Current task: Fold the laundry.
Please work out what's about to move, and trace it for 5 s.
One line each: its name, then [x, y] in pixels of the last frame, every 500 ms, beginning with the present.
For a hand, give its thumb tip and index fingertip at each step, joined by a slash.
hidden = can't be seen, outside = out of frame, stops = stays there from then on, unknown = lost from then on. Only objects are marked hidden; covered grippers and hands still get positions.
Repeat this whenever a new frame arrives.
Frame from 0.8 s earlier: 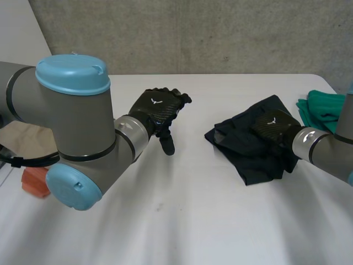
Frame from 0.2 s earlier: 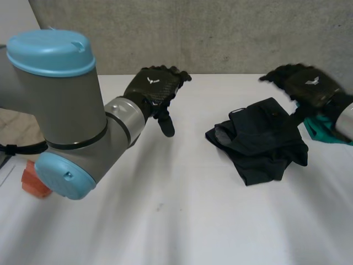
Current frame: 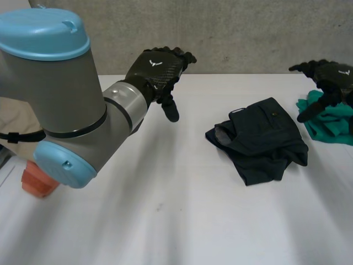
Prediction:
dark navy shorts: [259, 141] [258, 141] [240, 99] [236, 110] [247, 164] [251, 165] [250, 161] [230, 121] [198, 44] [183, 59] [181, 134]
left robot hand: [174, 119]/[195, 60] [186, 126]/[207, 68] [144, 77]/[155, 26] [129, 76]/[137, 24] [147, 128]/[161, 72] [168, 155]/[183, 104] [183, 159]/[195, 124] [175, 138]/[181, 123] outside outside [128, 163]/[138, 145]
right robot hand: [299, 119]/[290, 69] [274, 155]/[261, 133] [283, 64]/[274, 51] [295, 63]/[285, 40] [280, 156]/[268, 121] [254, 173]/[249, 155] [282, 148]/[275, 135] [293, 114]/[282, 106] outside outside [257, 176]/[238, 138]

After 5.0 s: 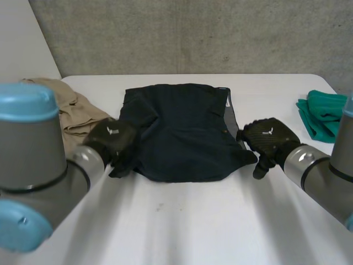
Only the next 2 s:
dark navy shorts: [181, 134] [180, 132] [179, 130] [186, 155] [193, 181]
left robot hand: [128, 163]/[138, 145] [131, 158]/[140, 142] [134, 154]/[142, 140] [126, 180]/[135, 168] [117, 209]/[127, 196]
right robot hand: [257, 176]/[238, 138] [248, 169]/[233, 140] [239, 163]/[227, 143] [242, 185]/[233, 172] [250, 210]/[242, 200]

